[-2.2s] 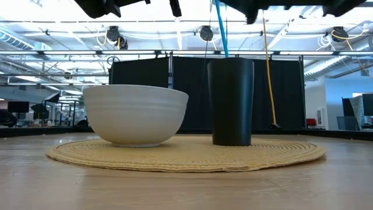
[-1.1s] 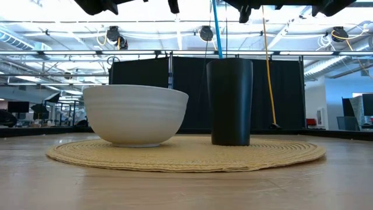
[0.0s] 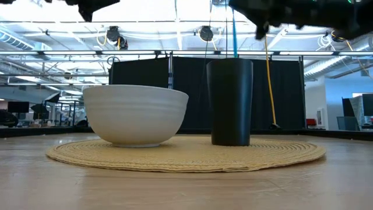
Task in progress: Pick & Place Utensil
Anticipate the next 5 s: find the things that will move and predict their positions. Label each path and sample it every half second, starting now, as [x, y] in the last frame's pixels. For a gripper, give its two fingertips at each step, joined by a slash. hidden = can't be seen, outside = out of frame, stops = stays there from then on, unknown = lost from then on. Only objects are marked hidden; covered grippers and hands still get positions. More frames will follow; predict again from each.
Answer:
blue straw: [234, 26] [232, 36] [230, 47] [228, 57] [227, 65] [231, 69] [245, 74] stops
robot's left gripper: outside [119, 16]/[116, 5] [119, 18]/[117, 8] [119, 21]/[116, 11] [119, 21]/[116, 11] [119, 21]/[116, 11] [118, 29]/[115, 20] [116, 25]/[112, 17] [113, 25]/[110, 17] [115, 41]/[111, 33] [112, 57]/[108, 51]
robot's right gripper: [225, 10]/[225, 10] [242, 19]/[242, 19] [222, 31]/[222, 31] [216, 50]/[216, 51] [216, 51]/[216, 53] [220, 27]/[219, 39] outside/[239, 8] outside/[260, 2] [289, 27]/[278, 36] [286, 43]/[279, 49] [285, 53]/[279, 58]

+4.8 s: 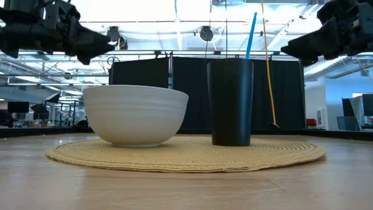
robot's left gripper: [115, 46]/[111, 38] [112, 55]/[108, 48] [111, 59]/[107, 53] [103, 53]/[97, 47] [95, 47]/[87, 40] [92, 51]/[83, 46] [92, 49]/[83, 43] stops
robot's right gripper: [286, 51]/[280, 56] [284, 60]/[279, 64] [286, 63]/[281, 67] [289, 62]/[284, 65] [289, 63]/[284, 67] stops

